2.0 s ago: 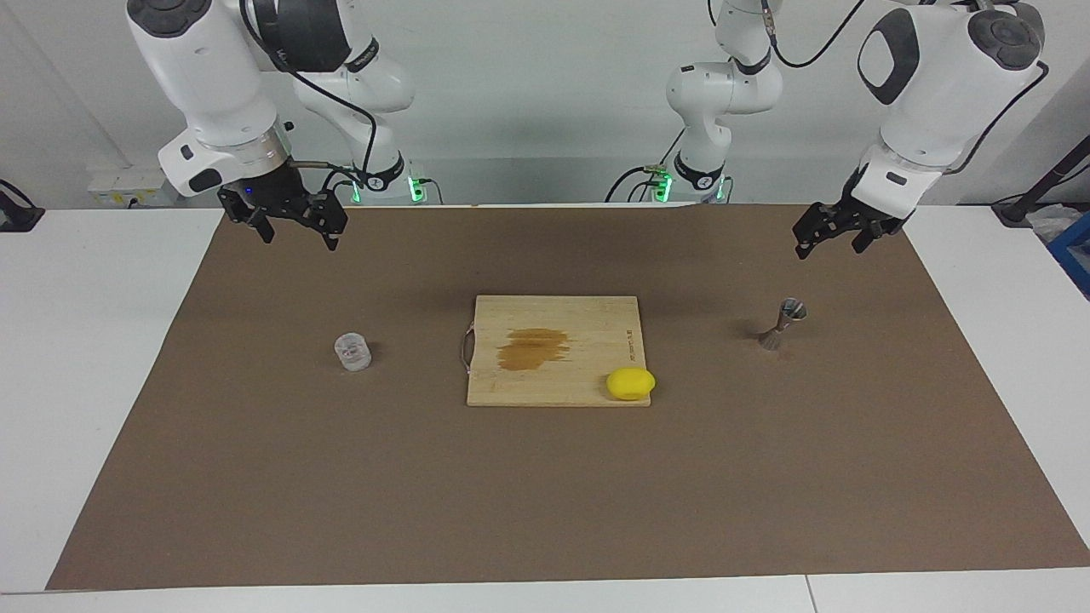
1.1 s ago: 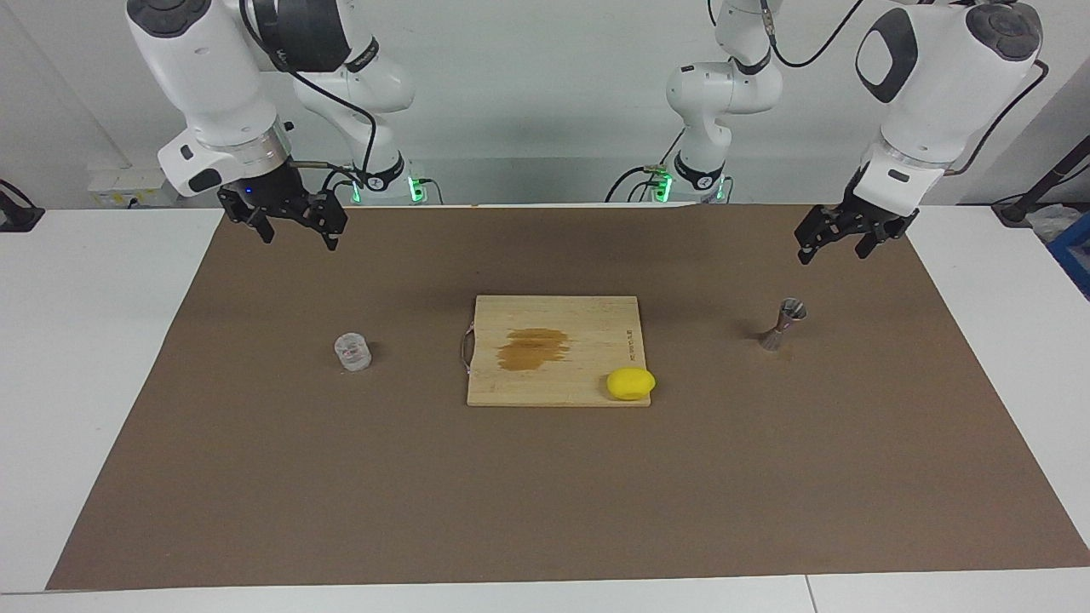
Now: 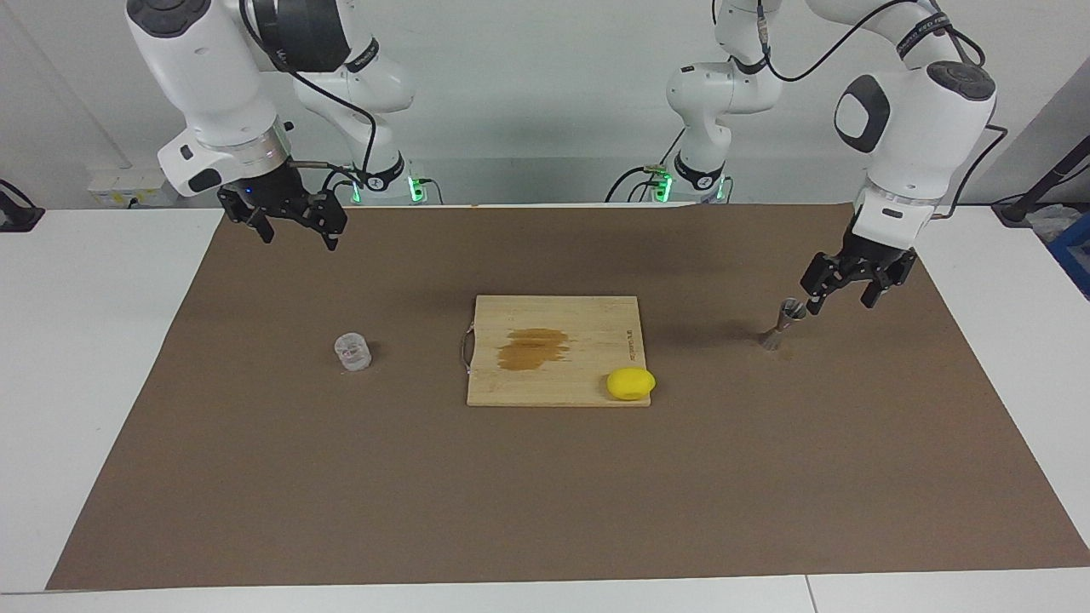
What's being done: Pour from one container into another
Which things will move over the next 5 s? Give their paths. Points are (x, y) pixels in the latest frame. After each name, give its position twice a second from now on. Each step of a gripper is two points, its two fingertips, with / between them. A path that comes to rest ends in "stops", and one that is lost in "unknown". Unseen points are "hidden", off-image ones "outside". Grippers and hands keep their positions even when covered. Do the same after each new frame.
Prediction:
robot's left gripper: (816, 310)/(866, 303) (812, 313)/(862, 307) (812, 313)/(862, 307) (790, 306)/(842, 302) (809, 303)/(862, 308) (821, 311)/(873, 333) (839, 310)/(888, 343) (820, 317)/(859, 354) (816, 295)/(846, 338) (815, 280)/(841, 325) (815, 284)/(839, 328)

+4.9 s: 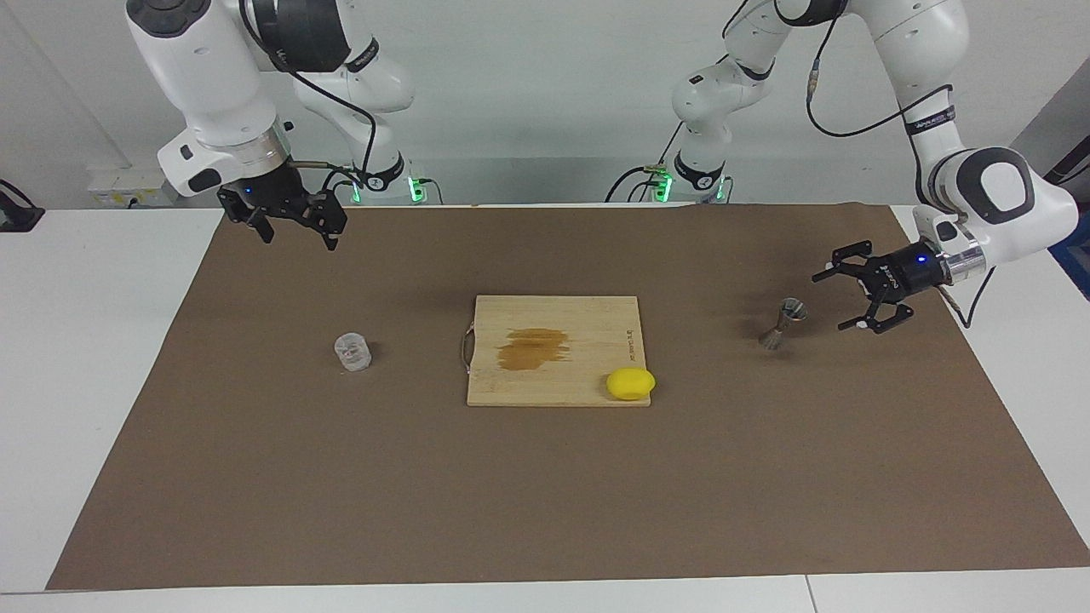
robot's left gripper: (816, 282)/(841, 326) (798, 286)/(820, 328) (780, 291)/(799, 331) (776, 287)/(794, 327) (777, 290)/(796, 330) (772, 289)/(790, 330) (774, 287)/(793, 328) (778, 291)/(796, 327) (782, 297)/(796, 323) stops

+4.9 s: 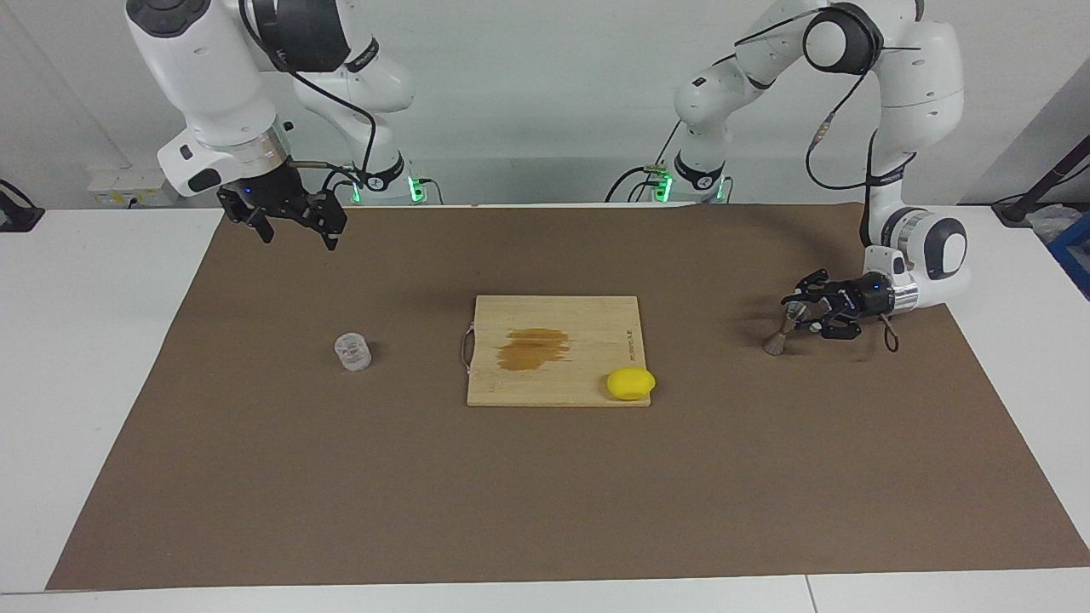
metal jigger: (785, 329) (773, 329) (732, 326) (691, 322) (645, 314) (593, 312) (569, 317) (555, 320) (549, 322) stops
robot's left gripper: (786, 304)/(799, 326) (776, 304)/(787, 326) (743, 300)/(751, 324) (693, 296)/(700, 321) (648, 290)/(656, 315) (589, 289)/(597, 314) (555, 291)/(565, 315) (542, 294)/(553, 317) (535, 302)/(546, 324) (536, 299)/(551, 329) (551, 301)/(572, 340)

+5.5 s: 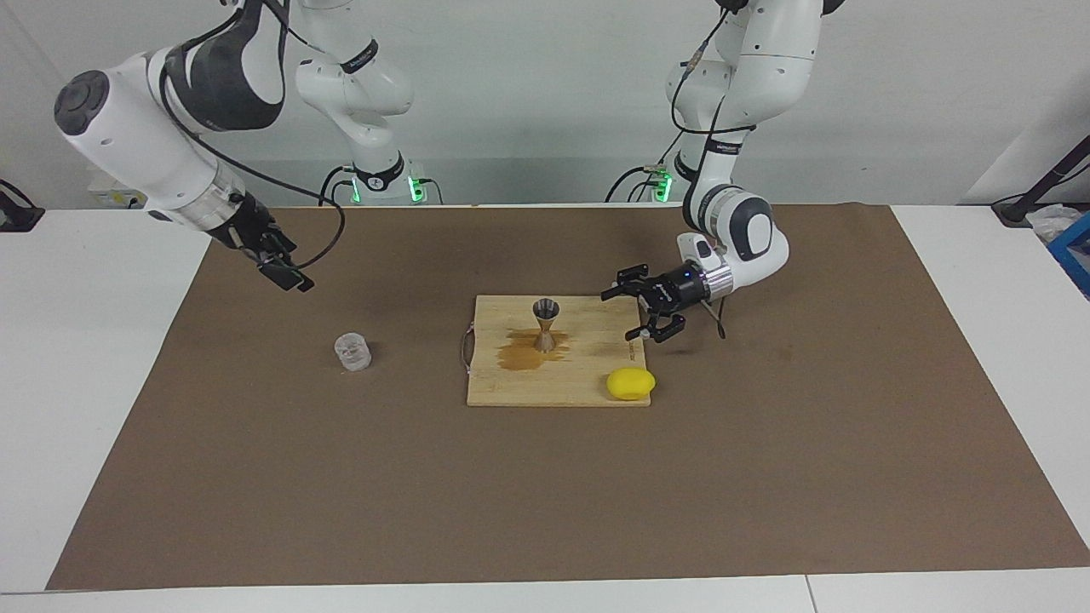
small clear glass: (353, 351) (353, 351) (353, 351) (353, 351) (354, 351) (356, 351) (356, 351) (356, 351) (365, 348) (406, 335) (458, 321)
robot's left gripper: (603, 301)/(626, 338) (659, 281)/(683, 313) (733, 267)/(754, 293) (788, 262)/(804, 285) (847, 254)/(857, 277) (861, 242)/(875, 276) (853, 236)/(884, 276) (832, 229)/(876, 268) (825, 234)/(876, 253) (825, 231)/(876, 245) (835, 230)/(893, 233)
robot's right gripper: (292, 251)/(309, 286) (295, 289)/(294, 330) (315, 307)/(311, 348) (330, 327)/(326, 367) (343, 326)/(341, 365) (354, 330)/(352, 369) (362, 333)/(360, 372) (363, 338)/(363, 372) (365, 347)/(365, 367) (418, 332)/(418, 354) (461, 323)/(462, 345)

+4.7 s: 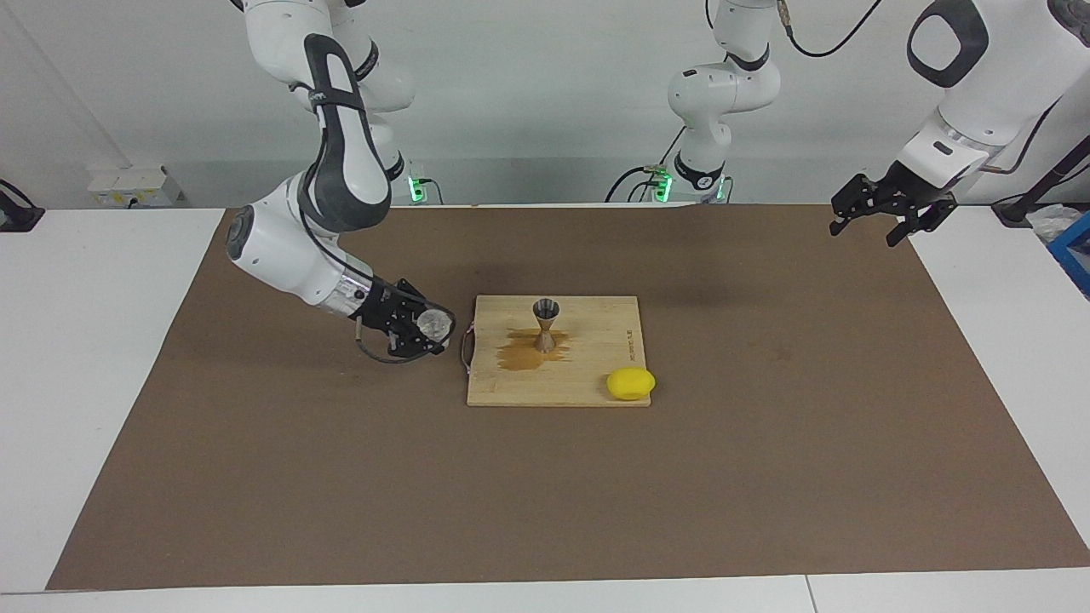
small clear glass: (434, 327) (475, 318) (514, 312) stops
robot's right gripper: (441, 328)/(442, 350) (480, 319)/(481, 342) (509, 314)/(511, 336) (516, 313)/(523, 332) (513, 315)/(523, 333) (512, 316)/(525, 333) (512, 316)/(526, 332) (510, 316)/(525, 332) (511, 315)/(525, 332) (516, 312)/(529, 329) (519, 309)/(530, 327)

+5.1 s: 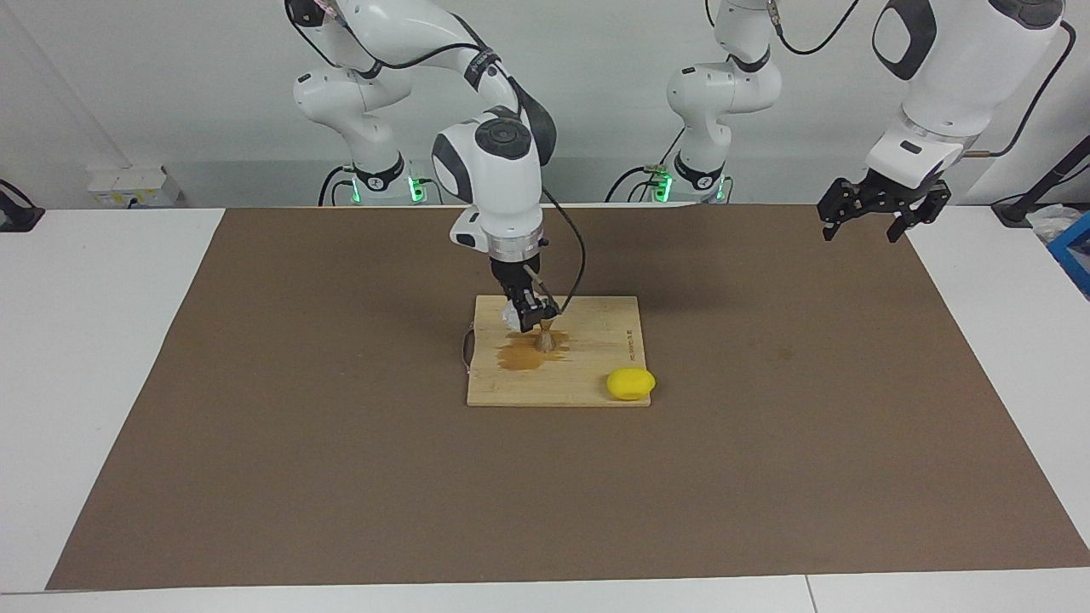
small clear glass: (518, 315) (475, 326) (415, 341) (375, 350) (369, 355) stops
robot's right gripper: (515, 311)/(526, 329) (497, 320)/(502, 342) (427, 338)/(426, 361) (387, 344)/(383, 367) (380, 352)/(376, 374) (364, 343)/(352, 383) (336, 334)/(331, 372) (343, 327)/(371, 354) (307, 311)/(355, 322) (235, 251)/(290, 263) (231, 235)/(288, 246)

